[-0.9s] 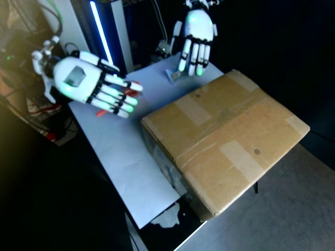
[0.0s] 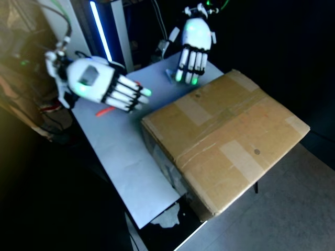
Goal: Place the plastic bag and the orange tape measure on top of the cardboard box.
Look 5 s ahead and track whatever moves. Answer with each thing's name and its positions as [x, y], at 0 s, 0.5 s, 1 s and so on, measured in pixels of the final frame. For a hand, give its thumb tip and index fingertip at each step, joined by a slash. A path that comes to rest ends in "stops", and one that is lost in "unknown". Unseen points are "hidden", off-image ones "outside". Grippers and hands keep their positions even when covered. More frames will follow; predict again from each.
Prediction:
orange tape measure: [131, 90] [131, 90] [131, 90] [130, 99] [129, 100] [126, 96] [129, 87] [133, 82] [146, 84] [163, 85] [194, 88]
small plastic bag: [177, 75] [177, 75] [177, 75] [178, 75] [182, 73] [187, 69] [192, 56] [196, 44] [207, 45] [216, 47] [234, 58]
left robot hand: [125, 72]/[150, 94] [128, 79]/[154, 99] [131, 86]/[156, 103] [133, 91]/[146, 102] [133, 92]/[144, 101] [133, 87]/[146, 96] [137, 77]/[148, 86] [144, 70]/[159, 78] [159, 71]/[176, 79] [177, 69]/[197, 76] [207, 71]/[225, 81]
right robot hand: [162, 56]/[178, 81] [165, 62]/[179, 85] [168, 67]/[180, 90] [174, 71]/[179, 88] [179, 69]/[183, 81] [184, 64]/[186, 76] [189, 52]/[192, 64] [193, 38]/[196, 53] [204, 35]/[209, 52] [214, 35]/[220, 54] [223, 45]/[232, 65]

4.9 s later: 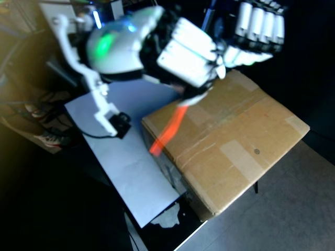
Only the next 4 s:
orange tape measure: [189, 84] [210, 106] [209, 114] [207, 123] [205, 131] [203, 127] [201, 123] stops
small plastic bag: [230, 54] [249, 74] [246, 84] [244, 93] [241, 103] [240, 100] [238, 98] stops
left robot hand: [203, 66]/[221, 76] [225, 89]/[241, 100] [223, 98]/[238, 109] [221, 106]/[235, 118] [219, 115]/[232, 127] [221, 102]/[238, 115] [223, 88]/[244, 104] [199, 60]/[229, 70] [170, 29]/[208, 30]
right robot hand: [220, 42]/[228, 62] [235, 59]/[248, 78] [235, 71]/[247, 89] [236, 83]/[247, 101] [236, 95]/[246, 112] [227, 85]/[248, 110] [218, 75]/[251, 108] [219, 57]/[267, 61] [224, 37]/[286, 4]

